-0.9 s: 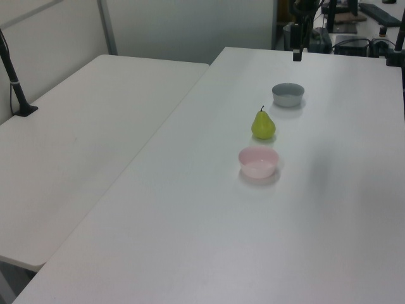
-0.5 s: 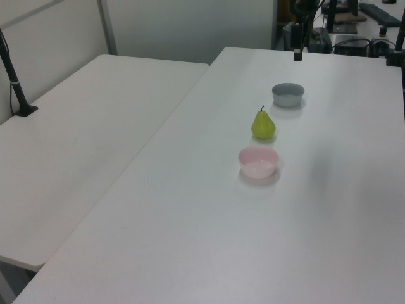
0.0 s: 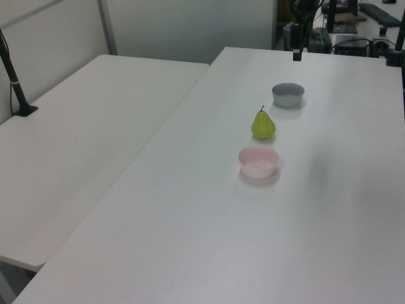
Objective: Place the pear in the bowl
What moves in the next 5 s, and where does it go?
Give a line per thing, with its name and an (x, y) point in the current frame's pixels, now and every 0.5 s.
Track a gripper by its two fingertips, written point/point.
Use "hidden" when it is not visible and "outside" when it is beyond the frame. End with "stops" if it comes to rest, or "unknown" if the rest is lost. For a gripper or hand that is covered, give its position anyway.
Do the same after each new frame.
green pear: (263, 126) (263, 126) (263, 126) (263, 126) (263, 126) (263, 126) (264, 124) (265, 109) (267, 80) (264, 81) (260, 99)
gripper: (305, 48)/(297, 60) (292, 54)/(285, 67) (282, 65)/(275, 78) (273, 93)/(267, 107) (269, 112)/(264, 127) (266, 119)/(261, 134) (266, 122)/(262, 135) (267, 111)/(263, 123) (270, 76)/(265, 88) (268, 74)/(264, 86) (263, 96)/(259, 109)

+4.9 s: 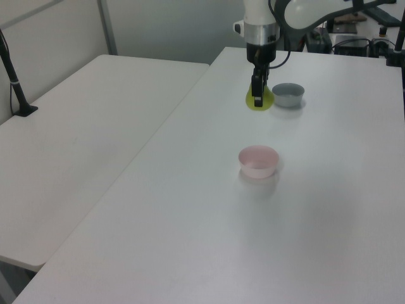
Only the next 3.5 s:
green pear: (259, 96) (268, 122) (265, 136) (263, 143) (263, 154) (260, 156) stops
gripper: (263, 94)/(259, 106) (270, 118)/(268, 132) (267, 133)/(265, 148) (264, 139)/(261, 154) (264, 140)/(261, 155) (264, 136)/(261, 155) (264, 131)/(260, 150) (276, 92)/(271, 110)

